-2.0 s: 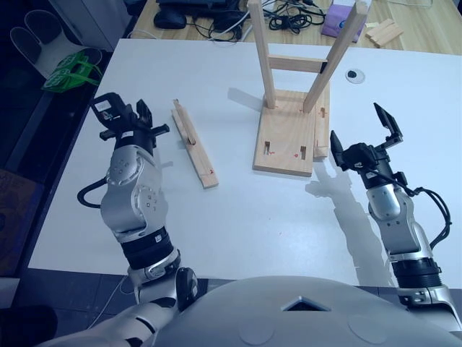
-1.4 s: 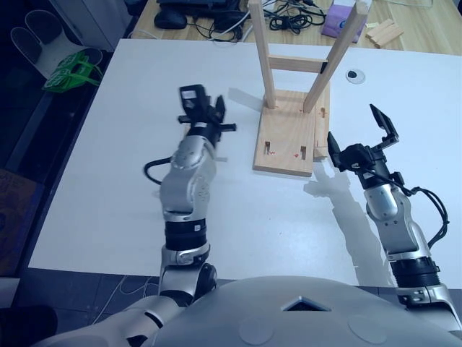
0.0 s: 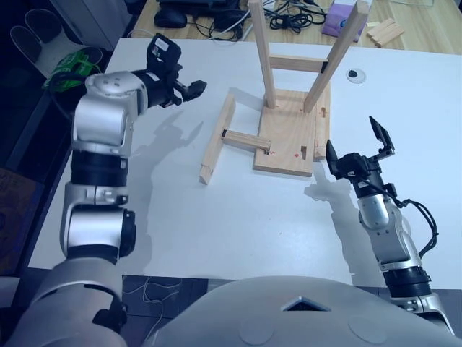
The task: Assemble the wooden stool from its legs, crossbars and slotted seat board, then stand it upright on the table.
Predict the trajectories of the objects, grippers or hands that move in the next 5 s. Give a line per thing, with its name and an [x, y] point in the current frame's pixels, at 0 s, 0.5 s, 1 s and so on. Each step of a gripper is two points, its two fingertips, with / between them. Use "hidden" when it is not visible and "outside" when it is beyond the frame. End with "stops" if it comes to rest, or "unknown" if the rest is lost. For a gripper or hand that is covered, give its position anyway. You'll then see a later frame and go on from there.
wooden leg with attached crossbar: [227, 139] [220, 138] [214, 137] [207, 137] [202, 123] [204, 83] [228, 41] [248, 31] [262, 34] [252, 44] [234, 59]
left gripper: [182, 90]/[206, 84] [190, 101]/[210, 99] [199, 112]/[215, 113] [207, 123]/[219, 128] [207, 106]/[219, 112] [200, 56]/[212, 64] [191, 9]/[204, 11] [199, 0]/[217, 0] [211, 7]/[235, 4] [208, 27]/[235, 18] [200, 49]/[224, 40]
right gripper: [328, 140]/[370, 116] [330, 150]/[373, 132] [332, 161]/[376, 147] [334, 172]/[380, 163] [334, 162]/[378, 152] [330, 145]/[372, 131] [273, 125]/[296, 101] [249, 104]/[256, 90] [247, 91]/[245, 86] [287, 124]/[286, 121] [314, 173]/[313, 170]

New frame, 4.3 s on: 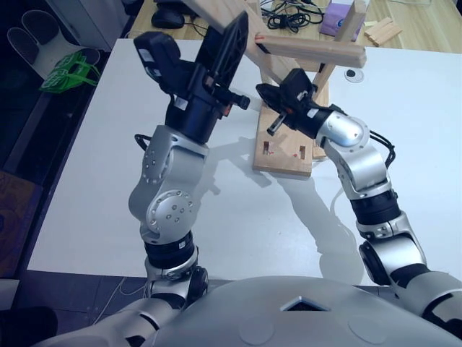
wooden leg with attached crossbar: [265, 40] [234, 50] [235, 73] [240, 97] [242, 105] [246, 103] [252, 102] [253, 101] [247, 99] stops
slotted wooden leg: [320, 118] [320, 118] [322, 119] [321, 120] [322, 120] [325, 122] [329, 124] [332, 123] [332, 123] [333, 122] [334, 119]
left gripper: [217, 18]/[245, 10] [195, 40]/[219, 29] [207, 64]/[230, 58] [216, 85]/[238, 85] [219, 94]/[240, 95] [224, 92]/[244, 92] [233, 91]/[251, 92] [230, 48]/[258, 57] [154, 5]/[200, 8] [140, 101]/[169, 98] [197, 133]/[218, 134]
right gripper: [258, 90]/[256, 85] [331, 176]/[330, 173] [287, 169]/[287, 165] [299, 167]/[297, 163] [301, 166]/[299, 162] [300, 167]/[298, 164] [300, 167]/[298, 163] [299, 166]/[298, 162] [318, 141]/[316, 133] [318, 131]/[334, 126] [320, 139]/[349, 133]

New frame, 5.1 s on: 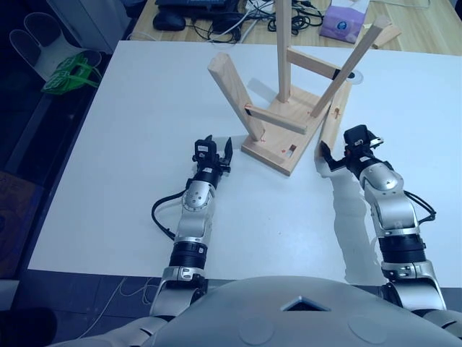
slotted wooden leg: [334, 118] [344, 120] [346, 120] [359, 111] hidden [403, 4] [375, 7] [346, 10] [333, 19] [326, 40] [320, 60]
left gripper: [211, 134]/[230, 137] [206, 135]/[227, 137] [81, 75]/[110, 64] outside outside outside outside outside outside outside [309, 84]/[322, 107]
right gripper: [321, 141]/[352, 134] [341, 134]/[376, 133] [343, 137]/[369, 138] [351, 132]/[372, 133] outside [375, 0]/[426, 0] [342, 0]/[404, 0] [311, 1]/[376, 0] [309, 5]/[363, 0] [329, 9]/[362, 0] [348, 14]/[361, 0]

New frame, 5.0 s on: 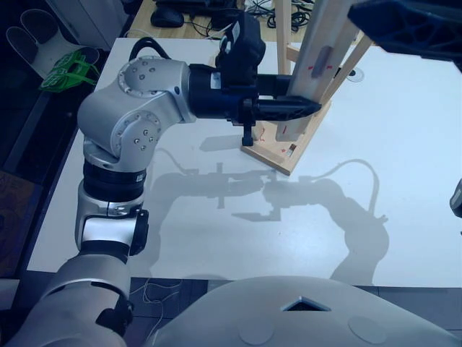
wooden leg with attached crossbar: [245, 99] [245, 99] [245, 99] [245, 99] [245, 99] [291, 121] [314, 124] [318, 124] [317, 124] [313, 125] [311, 124]
slotted wooden leg: [320, 60] [323, 63] [333, 57] [351, 25] [345, 6] [430, 46] [398, 106] [396, 106] [392, 105] [381, 102] [377, 100]
left gripper: [309, 84]/[322, 107] [310, 86]/[322, 111] [300, 66]/[316, 86] [236, 30]/[263, 30] [157, 106]/[180, 105] [258, 149]/[274, 156] [273, 157]/[290, 163] stops
right gripper: [348, 14]/[361, 0] [356, 6]/[369, 0] [363, 0]/[375, 0] outside outside outside [430, 74]/[445, 80] [423, 76]/[438, 81] [413, 77]/[430, 82] [393, 75]/[413, 78] [388, 73]/[408, 76]

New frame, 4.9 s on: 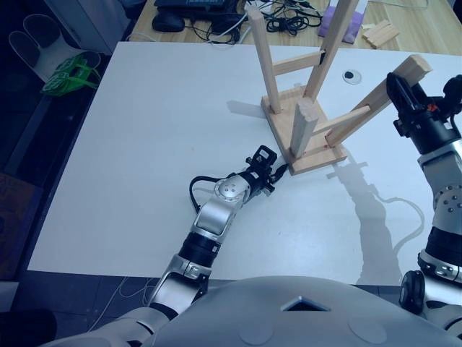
wooden leg with attached crossbar: [312, 124] [307, 123] [306, 123] [308, 124] [312, 124] [315, 123] [315, 123] [314, 124] [313, 125] [325, 122] [357, 106]
slotted wooden leg: [378, 100] [374, 99] [373, 99] [370, 100] [372, 98] [375, 96] [376, 96] [372, 98] [371, 98] [376, 92] [378, 66]
left gripper: [272, 157]/[289, 163] [272, 157]/[288, 163] [272, 157]/[288, 163] [272, 157]/[287, 164] [274, 157]/[290, 163] [276, 156]/[292, 163] [276, 157]/[292, 163] [279, 159]/[295, 166] [277, 160]/[292, 168] [288, 159]/[302, 168] [328, 129]/[341, 143]
right gripper: [390, 72]/[410, 76] [382, 74]/[403, 77] [380, 75]/[401, 78] [376, 76]/[398, 79] [373, 83]/[397, 85] [370, 90]/[397, 92] outside [323, 116]/[326, 105] [318, 106]/[320, 99] outside outside

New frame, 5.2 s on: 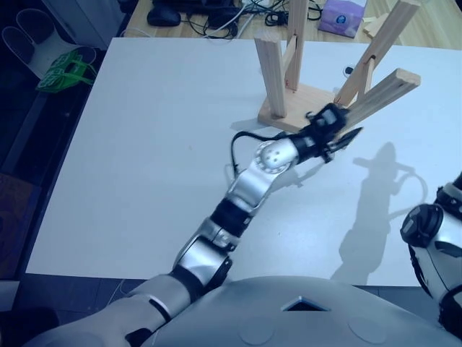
wooden seat board with two legs and crossbar: [297, 87] [297, 88] [298, 89] [296, 100] [293, 117] [290, 135] [281, 128] [285, 118] [286, 116] [288, 119] [290, 122]
wooden leg with attached crossbar: [373, 98] [373, 98] [373, 98] [377, 109] [384, 128] [391, 146] [382, 117] [381, 100] [377, 94] [374, 93] [370, 93]
slotted wooden leg: [377, 52] [377, 54] [377, 55] [375, 64] [372, 78] [368, 91] [359, 86] [353, 103] [346, 115] [342, 121] [338, 127]
left gripper: [349, 110]/[363, 127] [310, 113]/[320, 125] [272, 117]/[278, 122] [256, 131]/[259, 134] [254, 152]/[256, 155] [252, 173]/[254, 175] [241, 167]/[243, 169] [236, 148]/[239, 151] [233, 138]/[235, 142] stops
right gripper: outside outside [362, 156]/[365, 152] [361, 163]/[364, 159] [360, 176]/[362, 171] [360, 188]/[361, 183] [358, 184]/[360, 179] [358, 181]/[360, 177] [357, 177]/[360, 173] [359, 173]/[362, 169] [361, 169]/[364, 165]

